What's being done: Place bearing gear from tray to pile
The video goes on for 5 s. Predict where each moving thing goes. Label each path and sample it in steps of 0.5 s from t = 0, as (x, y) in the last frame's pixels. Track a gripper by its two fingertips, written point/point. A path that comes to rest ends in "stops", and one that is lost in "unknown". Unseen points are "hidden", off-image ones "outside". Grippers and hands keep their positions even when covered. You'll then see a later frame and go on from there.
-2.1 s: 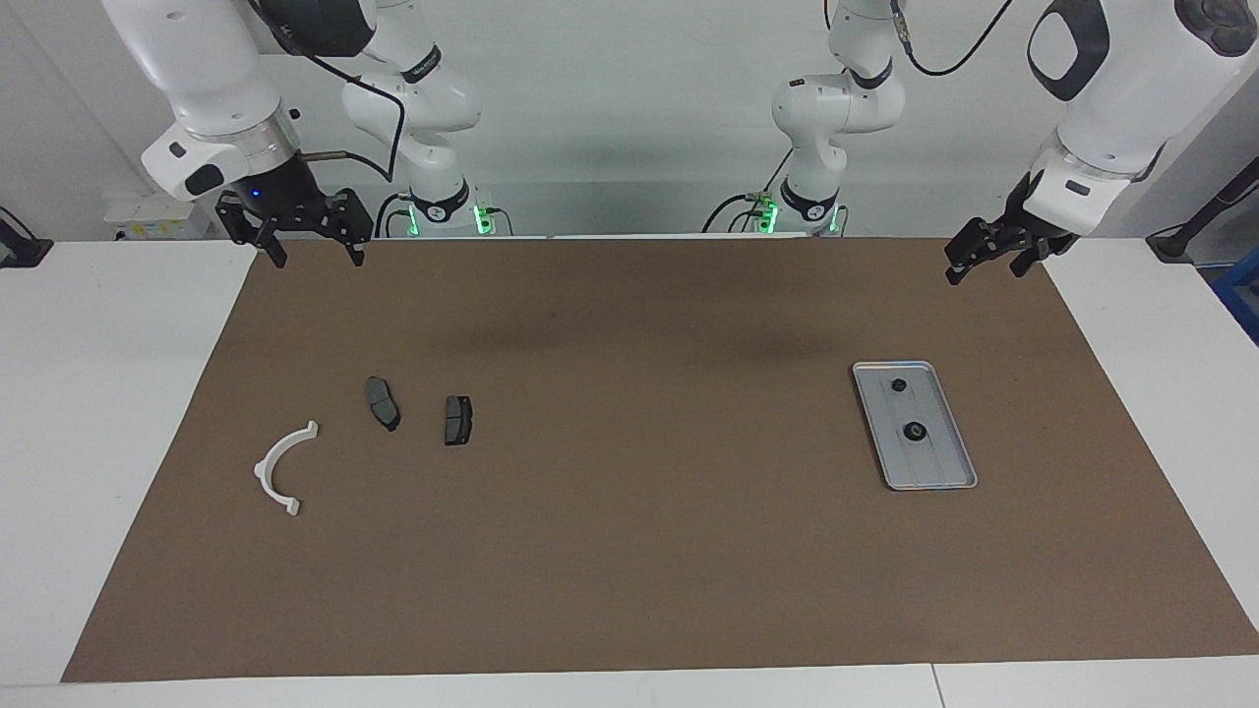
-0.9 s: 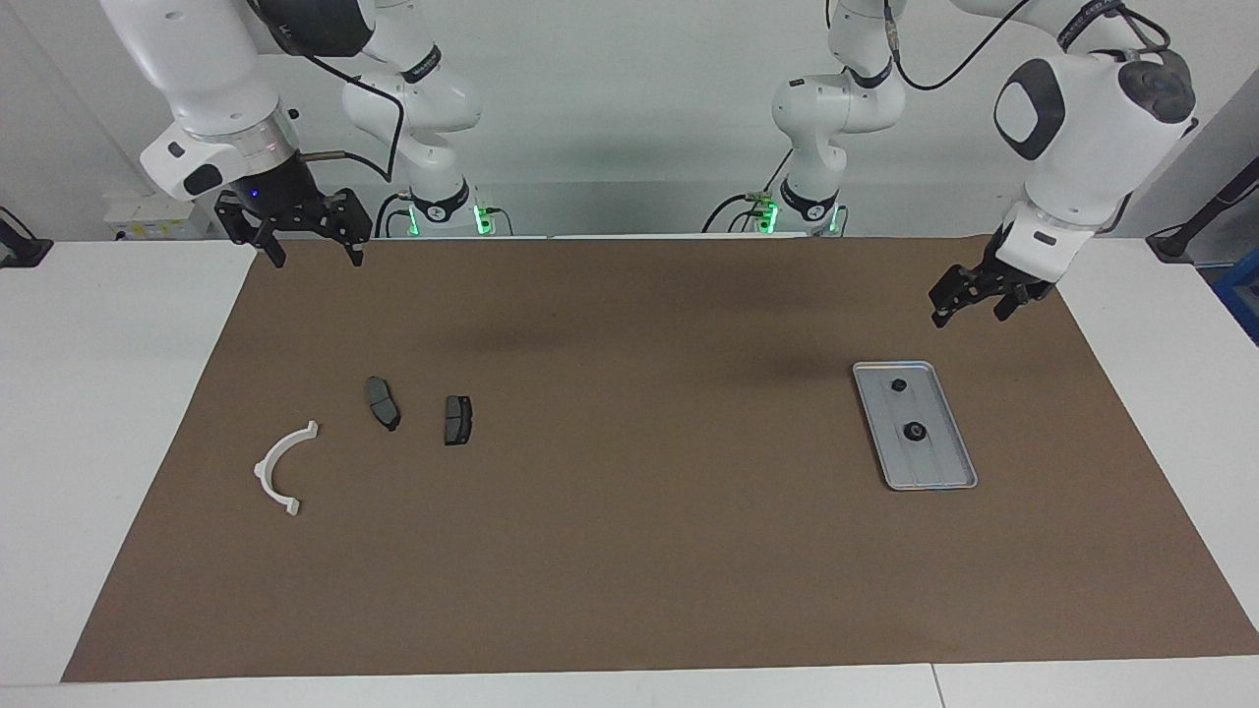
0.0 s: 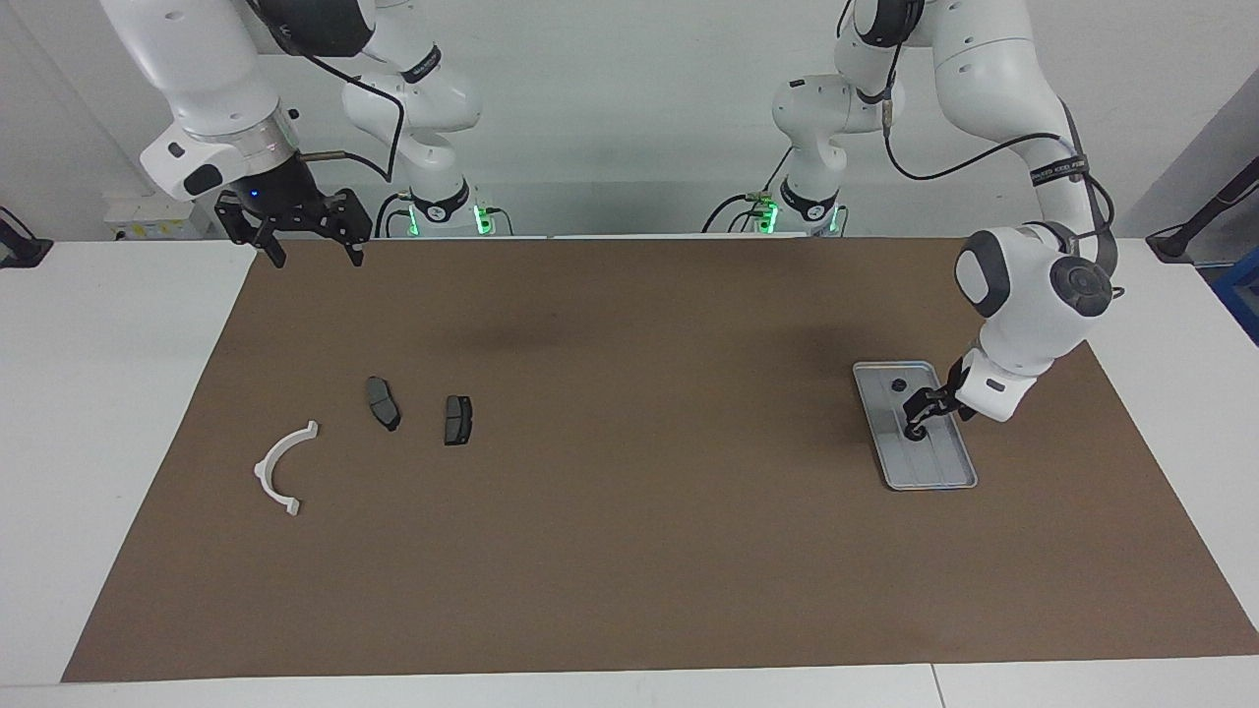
larger black bearing gear: (915, 431) (915, 431) (915, 431) (915, 431) (914, 431) (906, 433) (779, 419) (685, 404) (668, 408) stops
robot's left gripper: (913, 429)/(956, 421) (905, 431)/(937, 425) (899, 433)/(929, 427) (900, 434)/(929, 428) (901, 435)/(926, 430) (901, 437)/(918, 432) (782, 429)/(798, 420) (657, 408)/(674, 399) (663, 416)/(678, 408) (663, 417)/(680, 408) (699, 416)/(742, 392)
robot's right gripper: (284, 262)/(356, 261) (284, 262)/(356, 261) (284, 262)/(356, 261) (284, 262)/(356, 261) (291, 264)/(362, 263) (380, 293)/(444, 297) (428, 341)/(488, 347) (430, 346)/(489, 352) (430, 346)/(489, 352) (430, 346)/(489, 352) (447, 342)/(505, 350)

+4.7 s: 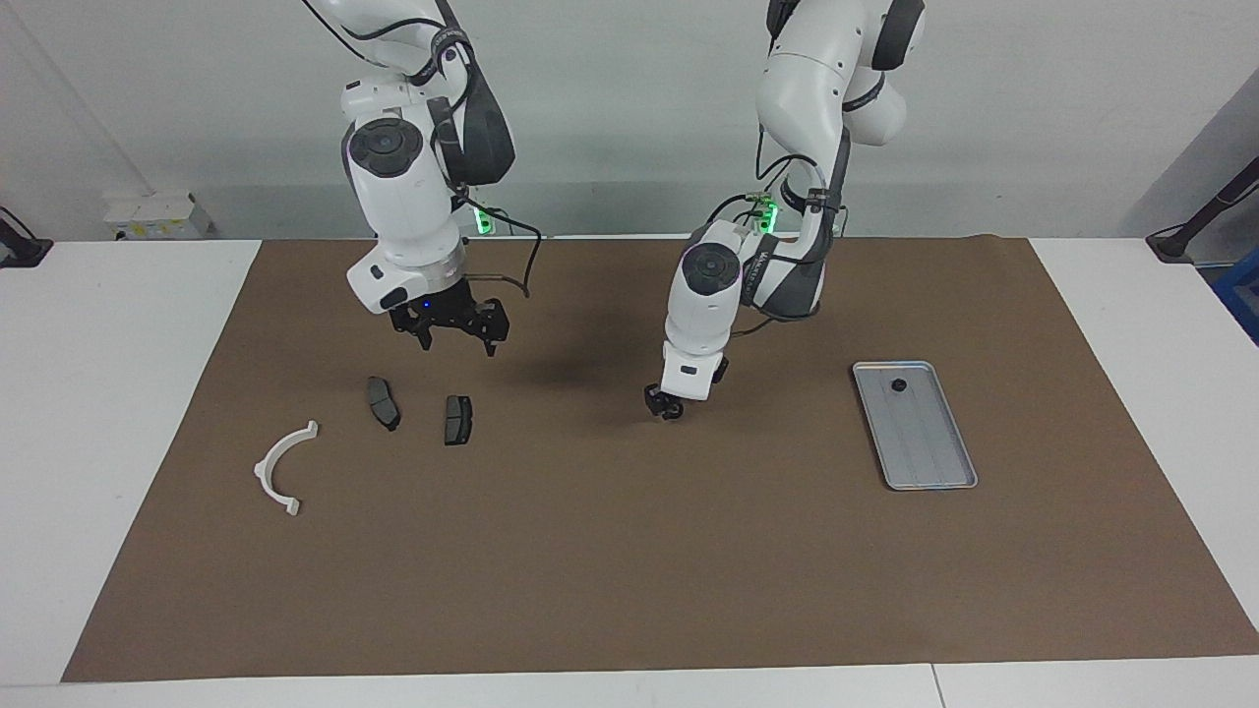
robot's left gripper: (664, 418)/(692, 402) (769, 400)/(815, 381) (873, 381)/(918, 373) (876, 384)/(915, 378) (882, 384)/(916, 378) (887, 385)/(916, 379) (885, 389)/(913, 383) (888, 389)/(912, 384) (893, 389)/(905, 386) (912, 381)/(924, 378) (923, 372)/(935, 369)
robot's right gripper: (430, 346)/(489, 352) (485, 343)/(541, 352) (575, 353)/(627, 368) (635, 384)/(685, 402) (646, 403)/(695, 421) (646, 407)/(695, 426) (654, 404)/(696, 423) (658, 408)/(696, 425) (664, 410)/(692, 423) (669, 412)/(686, 420) (641, 414)/(660, 423)

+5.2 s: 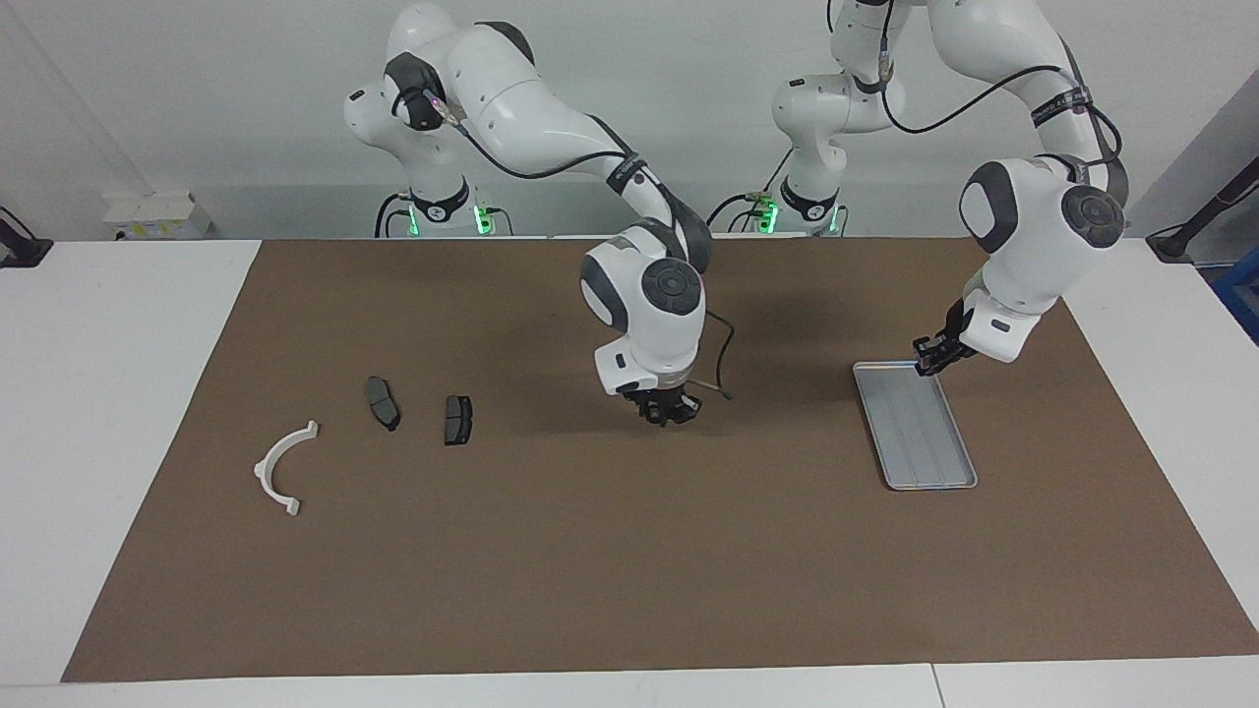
larger black bearing gear: (657, 413) (489, 420) (363, 458) (372, 494) stops
smaller black bearing gear: (923, 370) (797, 399) (682, 425) stops
robot's left gripper: (901, 376)/(913, 372) (734, 407)/(745, 401) (676, 429)/(687, 424) (664, 430)/(688, 418) (779, 392)/(823, 365) (907, 308)/(955, 288) (926, 309)/(975, 292) (923, 308)/(973, 291) (924, 307)/(973, 290) (932, 296)/(984, 280) (934, 289)/(986, 273)
robot's right gripper: (599, 409)/(620, 416) (429, 415)/(455, 412) (355, 470)/(379, 465) (366, 501)/(388, 496) (360, 503)/(391, 496) (422, 439)/(483, 434) (582, 372)/(638, 383) (643, 389)/(695, 401) (644, 405)/(694, 420) (653, 409)/(698, 423) (662, 417)/(689, 425)

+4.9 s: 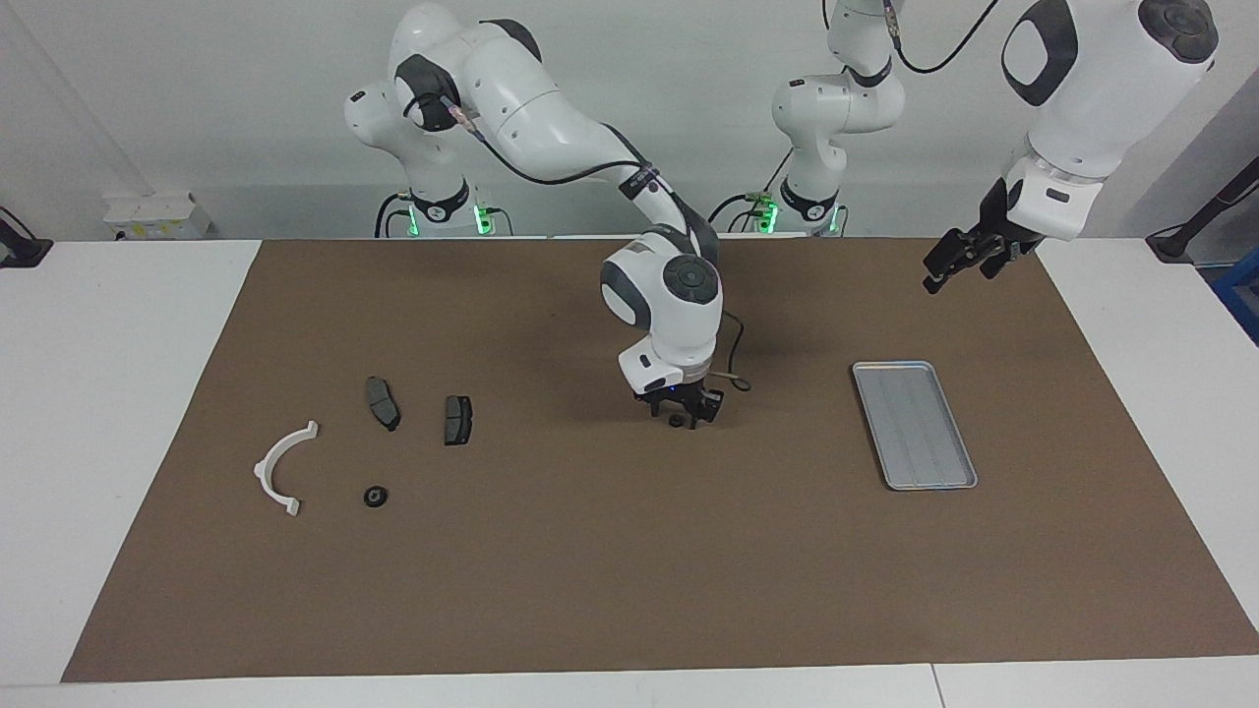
smaller black bearing gear: (675, 421) (673, 421) (657, 421) (586, 428) (504, 468) (433, 503) stops
robot's right gripper: (656, 414)/(693, 426) (669, 419)/(682, 423) (637, 419)/(650, 423) (490, 436)/(506, 436) (424, 497)/(439, 495) (428, 503)/(443, 501) (416, 503)/(456, 497) (393, 502)/(452, 494) (365, 492)/(427, 487) (326, 387)/(395, 383) (312, 241)/(383, 239)

